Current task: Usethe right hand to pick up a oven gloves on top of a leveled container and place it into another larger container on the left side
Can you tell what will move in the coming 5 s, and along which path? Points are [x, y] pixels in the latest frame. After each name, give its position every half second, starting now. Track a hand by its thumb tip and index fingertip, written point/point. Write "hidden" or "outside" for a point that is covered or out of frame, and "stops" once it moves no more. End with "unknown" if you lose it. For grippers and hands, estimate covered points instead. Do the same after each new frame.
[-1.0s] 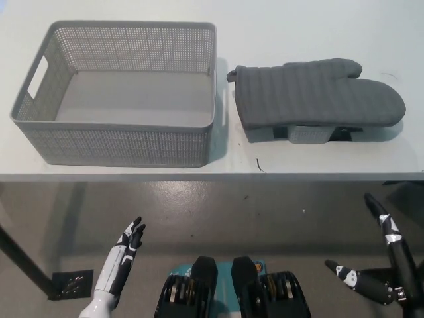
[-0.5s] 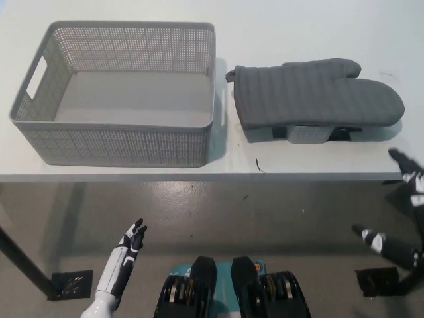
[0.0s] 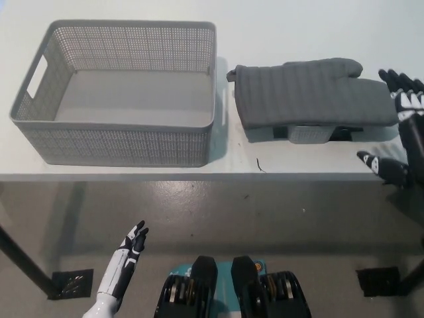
grey quilted oven glove: [315, 93] [315, 93] [315, 93] [315, 93] [315, 93] [314, 87] [312, 67] [316, 41] hidden hidden hidden
left robot hand: [144, 235]/[144, 221] [147, 234]/[147, 220] [148, 234]/[148, 220] [151, 234]/[151, 220] [154, 235]/[155, 218] [157, 236]/[157, 218] [158, 237]/[158, 219] [159, 237]/[159, 219] [160, 235]/[160, 217] stops
right robot hand: [358, 154]/[380, 71] [357, 154]/[367, 80] [351, 150]/[360, 80] [345, 138]/[355, 69] [341, 138]/[348, 70] [345, 136]/[349, 81] [345, 121]/[350, 85] [337, 99]/[346, 68] outside outside [150, 6]/[154, 0]

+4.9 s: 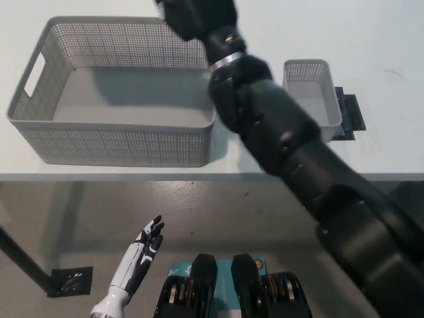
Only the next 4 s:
grey quilted oven glove: hidden [101, 3] [118, 48] [129, 77] stops
left robot hand: [162, 235]/[160, 216] [162, 235]/[161, 216] [162, 235]/[161, 216] [162, 235]/[161, 217] [162, 237]/[161, 217] [163, 238]/[162, 219] [166, 238]/[164, 221] [171, 235]/[169, 217] [172, 233]/[170, 214]
right robot hand: [158, 1]/[161, 0] [122, 27]/[124, 0] [130, 45]/[135, 0] [156, 34]/[174, 0] [248, 0]/[291, 0] [358, 60]/[421, 0] [368, 197]/[423, 159] [328, 260]/[365, 204] [308, 288]/[335, 224]

